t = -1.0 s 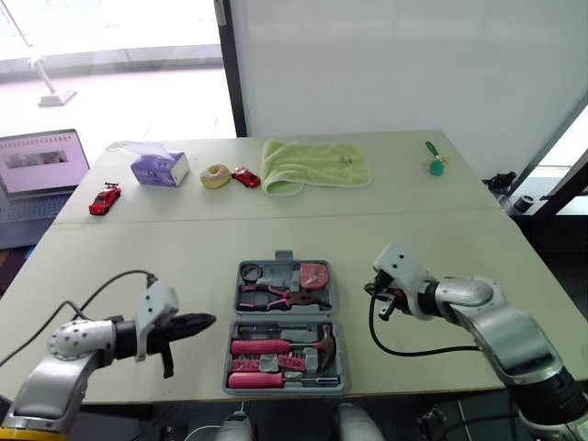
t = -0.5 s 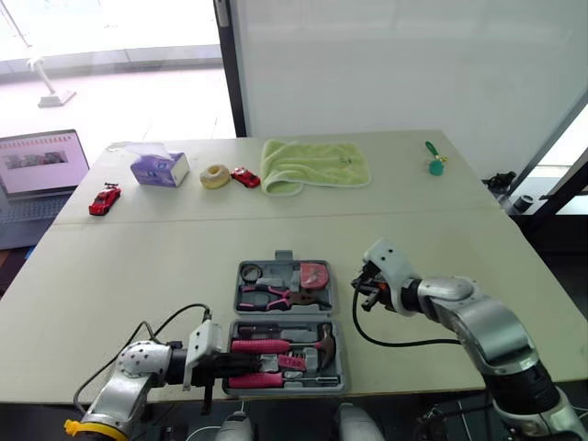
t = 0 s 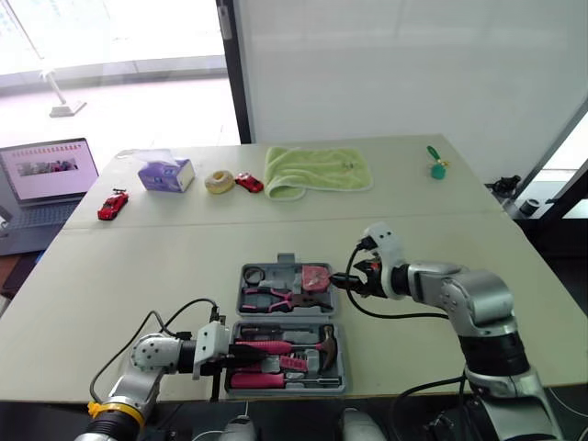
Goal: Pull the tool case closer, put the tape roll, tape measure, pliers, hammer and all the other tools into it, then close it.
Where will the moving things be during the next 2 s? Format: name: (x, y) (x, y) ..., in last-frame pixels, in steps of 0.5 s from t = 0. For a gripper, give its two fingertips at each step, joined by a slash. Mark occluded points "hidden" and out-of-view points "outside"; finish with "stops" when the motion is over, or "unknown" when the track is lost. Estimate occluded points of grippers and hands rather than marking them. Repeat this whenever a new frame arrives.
left gripper: (267, 353)/(265, 356) (264, 356)/(262, 360) (264, 358)/(261, 361) (264, 358)/(261, 362) (236, 338)/(234, 342)
right gripper: (330, 277)/(331, 280) (317, 275)/(318, 278) (309, 262)/(310, 265) (304, 247)/(306, 249) (302, 243)/(304, 246)

